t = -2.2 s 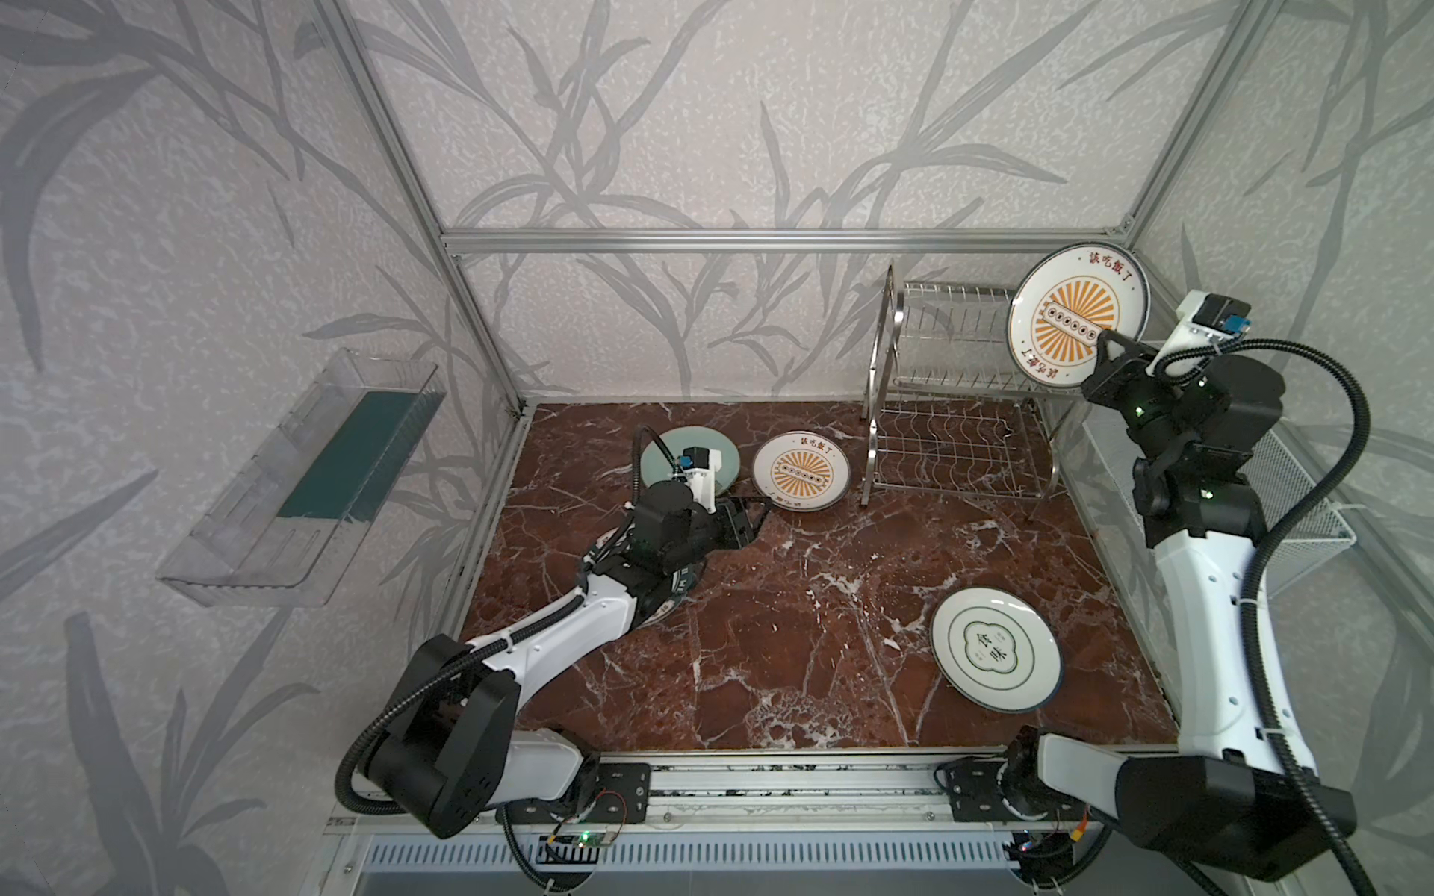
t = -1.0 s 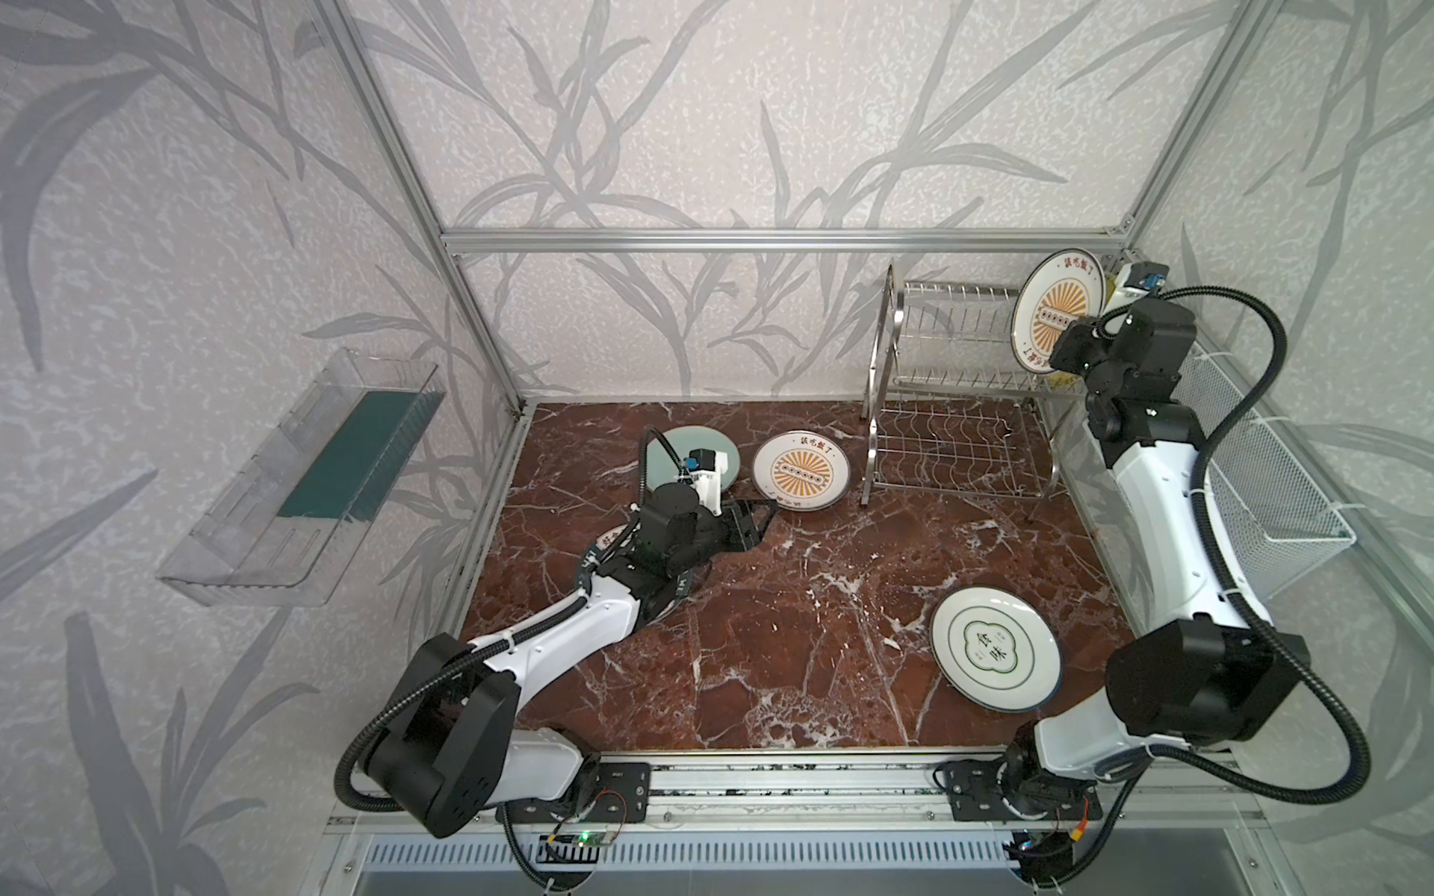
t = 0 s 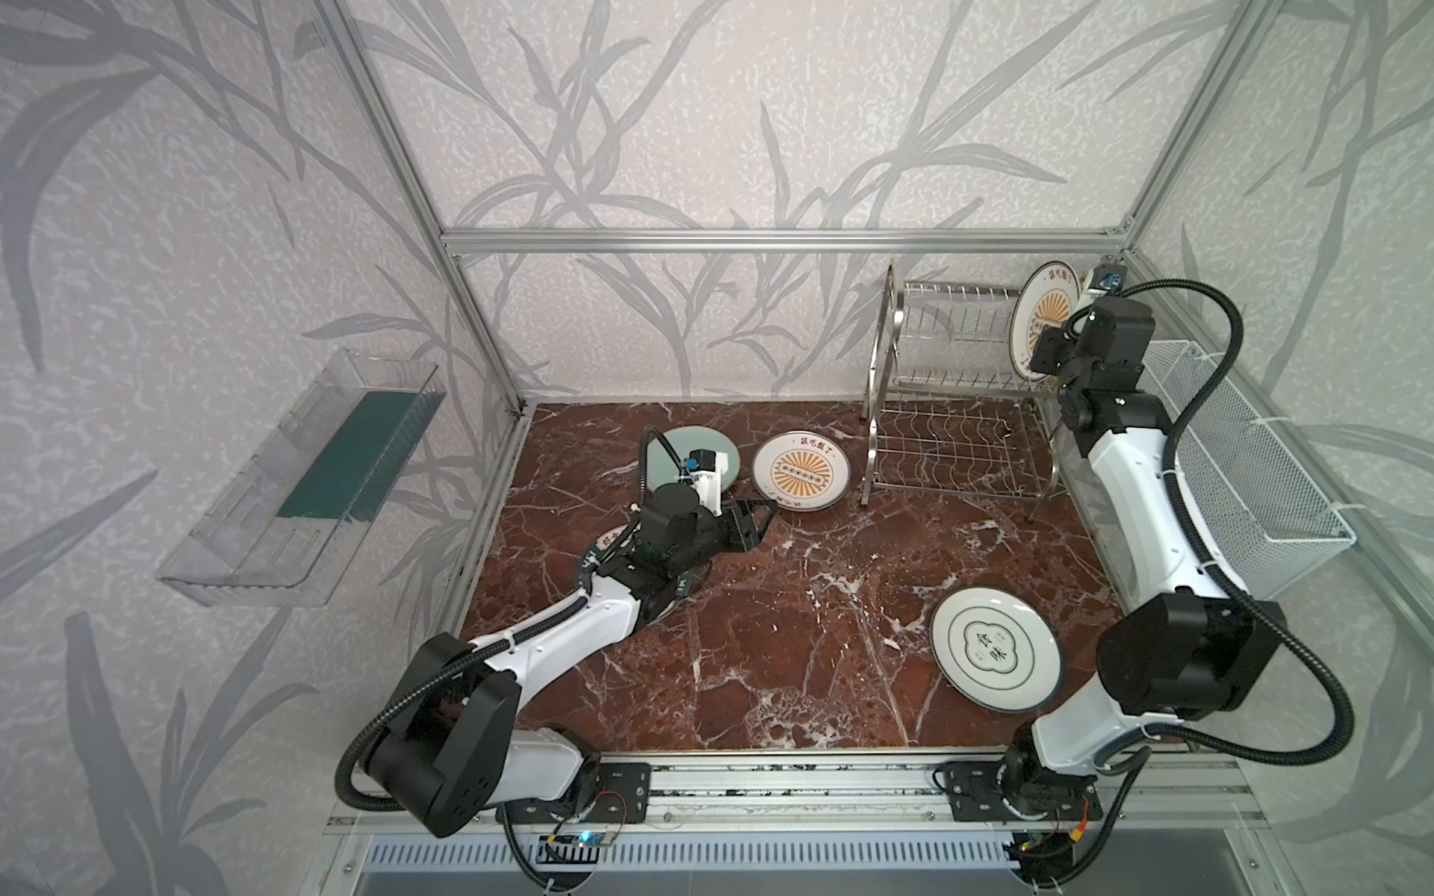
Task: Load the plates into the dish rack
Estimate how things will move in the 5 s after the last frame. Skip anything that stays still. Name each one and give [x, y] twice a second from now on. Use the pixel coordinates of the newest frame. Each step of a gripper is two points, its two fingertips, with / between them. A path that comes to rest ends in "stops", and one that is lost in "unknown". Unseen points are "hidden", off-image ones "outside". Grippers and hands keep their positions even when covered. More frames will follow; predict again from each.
robot's right gripper: [1067, 326]/[1074, 327] [1065, 328]/[1071, 329] [1062, 329]/[1068, 330] [1061, 329]/[1069, 330] [1058, 326]/[1074, 329] [1054, 320]/[1083, 324] [1055, 309]/[1091, 312] [1044, 314]/[1080, 317] [969, 384]/[998, 385] [916, 466]/[939, 466] [891, 521]/[911, 522]

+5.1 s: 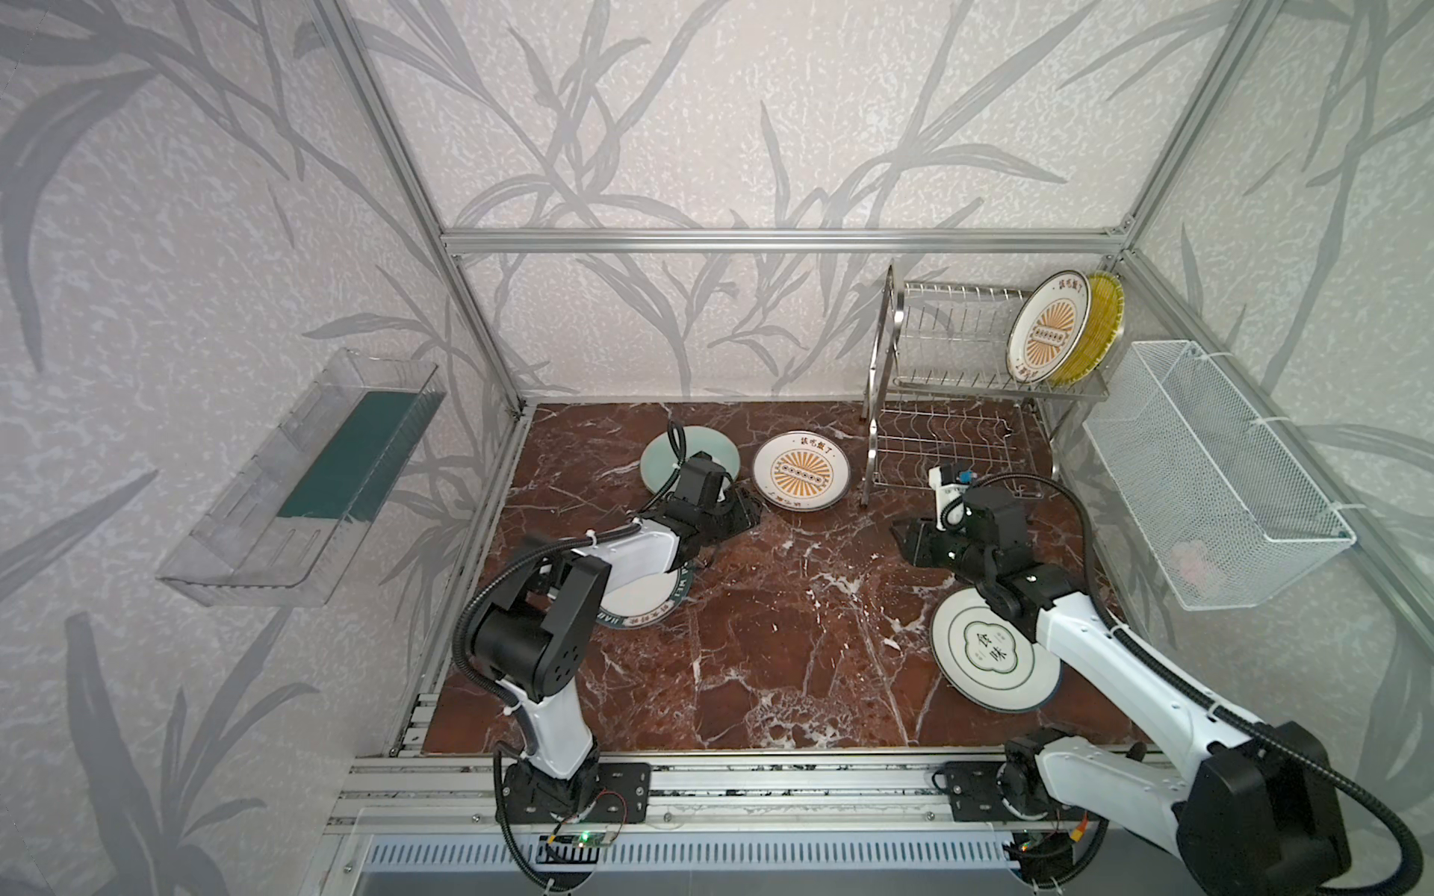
robot's left gripper: [738, 517]/[761, 505] [749, 513]/[768, 500] [758, 501]/[774, 488] [763, 494]/[775, 483] stops

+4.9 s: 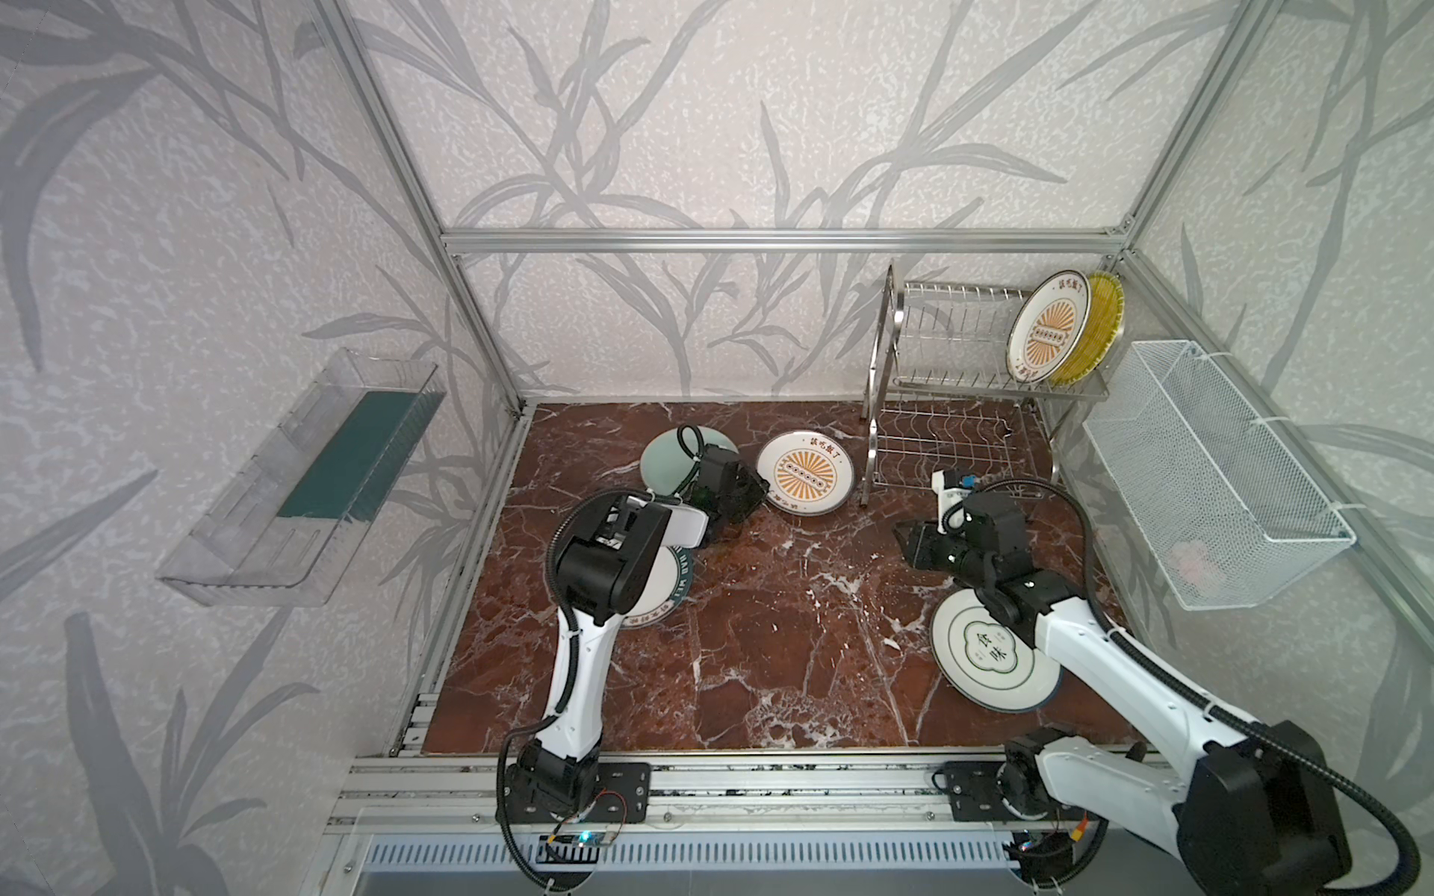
white plate with orange sunburst: [804, 473] [800, 475] [800, 473] [800, 466] [793, 468] [785, 469] [794, 489] [815, 500] [832, 502] stops
robot's left gripper: [765, 483]/[765, 483] [762, 485]/[762, 485] [761, 486]/[761, 486] [760, 472]/[760, 472] [749, 476]/[749, 476] [741, 476]/[741, 476] [748, 494]/[748, 494] [769, 499]/[769, 499] [784, 499]/[784, 499] stops
robot's right gripper: [893, 527]/[909, 528] [893, 527]/[908, 529] [893, 527]/[908, 529] [893, 527]/[908, 529] [890, 527]/[906, 529] [884, 527]/[900, 530] [868, 527]/[893, 531] [861, 522]/[886, 528] [863, 518]/[883, 523] [866, 516]/[874, 518] [867, 512]/[871, 514]

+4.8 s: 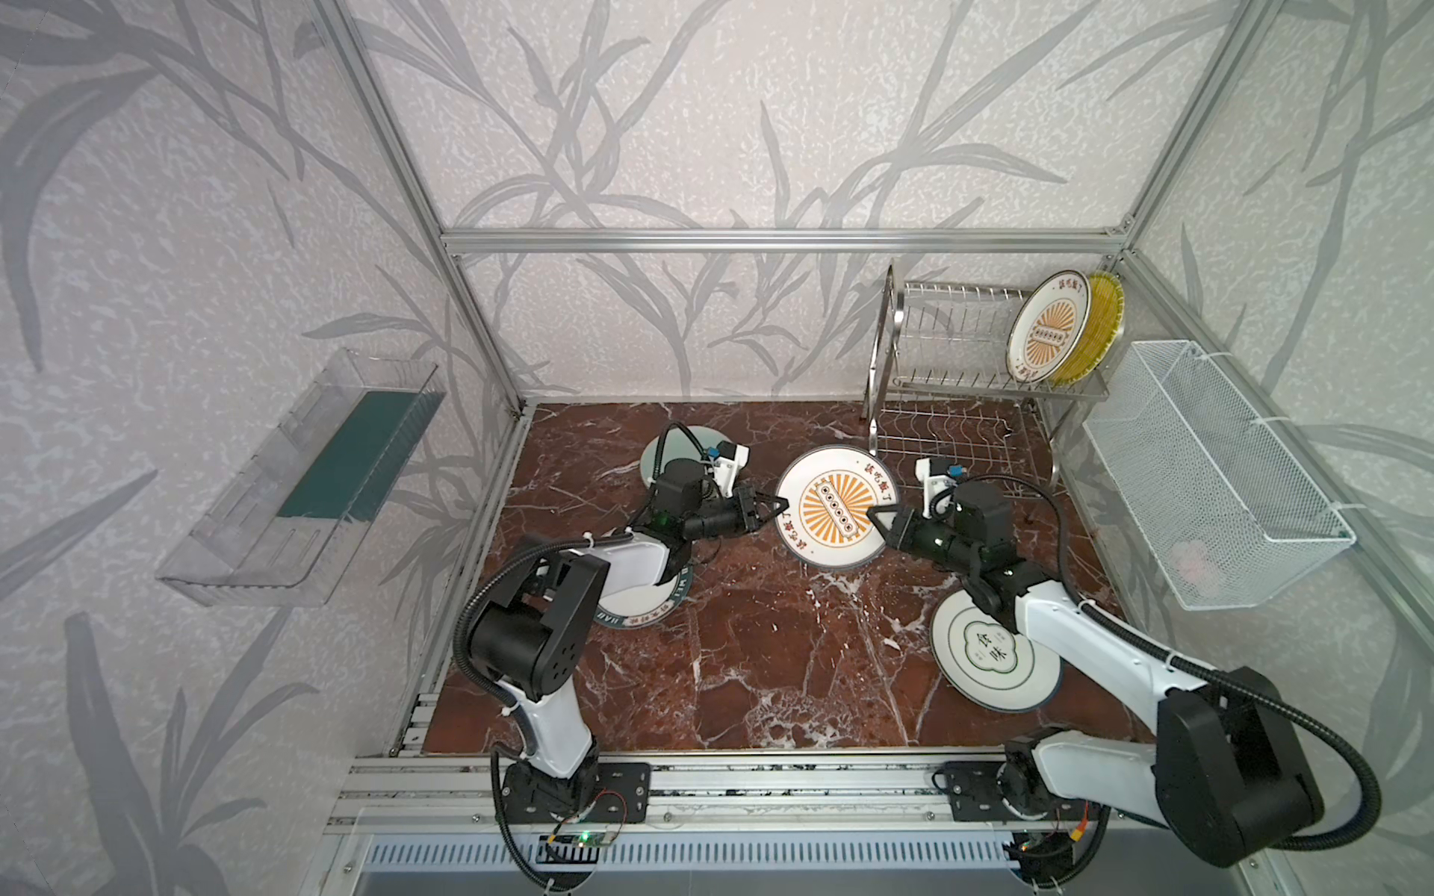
white plate with orange sunburst: [836, 506] [836, 506] [837, 516] [842, 522] [853, 507] [865, 490] [884, 466] [899, 441] [919, 408] [957, 353] [1000, 312]
robot's left gripper: [788, 505]/[788, 505] [787, 505]/[787, 505] [783, 515]/[794, 511] [777, 515]/[798, 508] [765, 505]/[791, 500] [761, 505]/[789, 501] [757, 503]/[786, 500] stops
robot's right gripper: [867, 513]/[871, 514] [867, 510]/[871, 511] [868, 517]/[871, 518] [872, 523]/[876, 524] [887, 508]/[891, 509] [897, 498]/[901, 498] [922, 467]/[926, 468] [936, 446]/[941, 446] [956, 419]/[961, 419] [999, 361]/[1005, 362] [1039, 324]/[1046, 325]

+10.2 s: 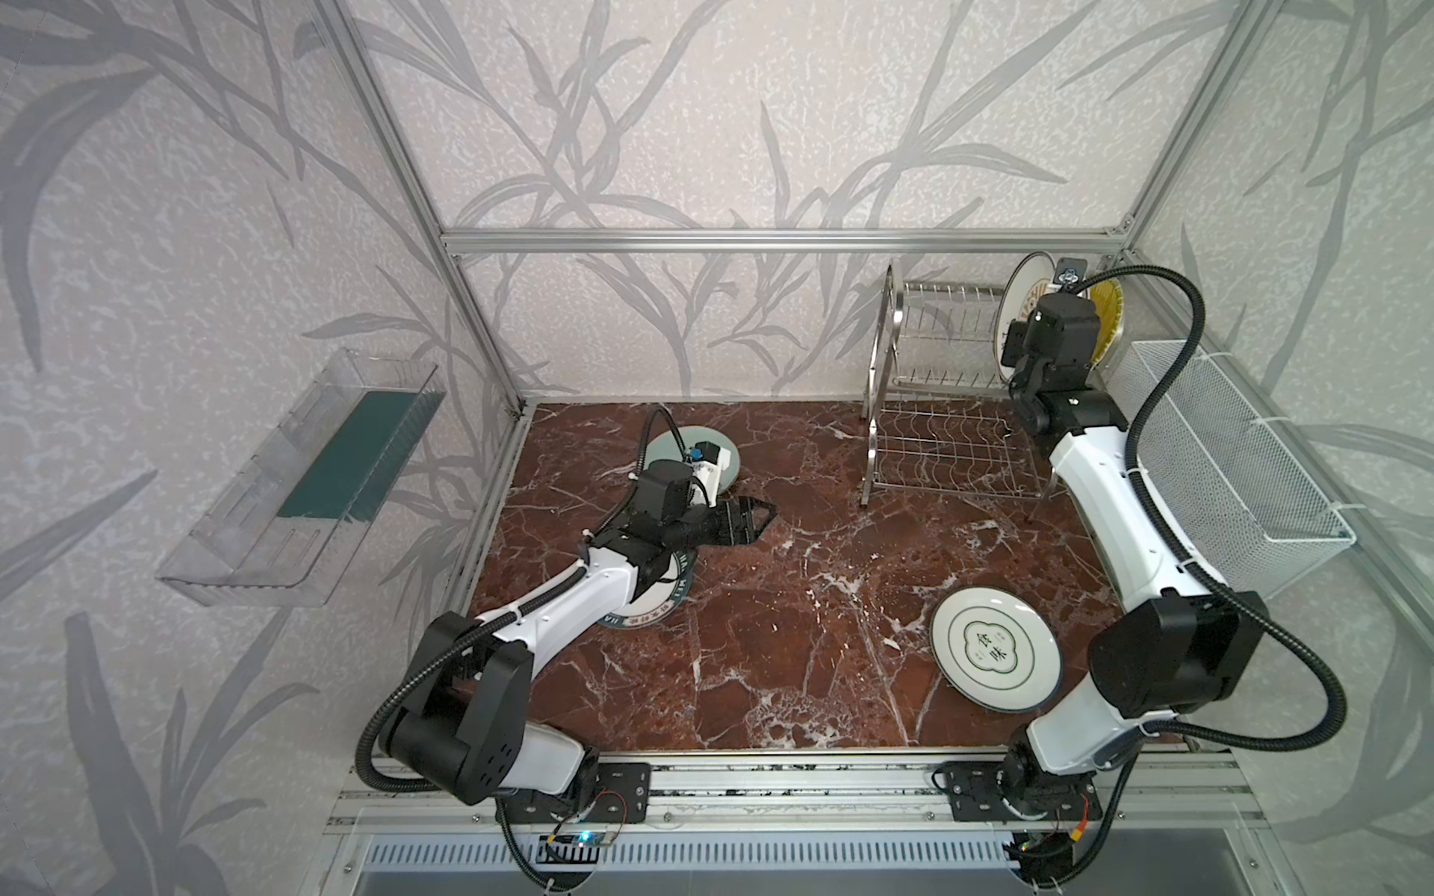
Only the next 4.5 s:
robot's left gripper: [744, 511]/[775, 511] [743, 511]/[774, 511] [743, 511]/[774, 511] [742, 512]/[774, 512] [731, 513]/[764, 511] [714, 507]/[750, 503] [693, 504]/[731, 497] [656, 501]/[690, 483] [640, 510]/[670, 488] [642, 503]/[669, 481]
robot's right gripper: [1051, 320]/[1057, 321] [1044, 326]/[1058, 328] [1028, 328]/[1065, 332] [1028, 312]/[1081, 319] [1029, 310]/[1098, 319] [988, 355]/[1050, 359] [916, 426]/[970, 423] [882, 491]/[927, 490] [874, 510]/[916, 511] [878, 512]/[920, 513]

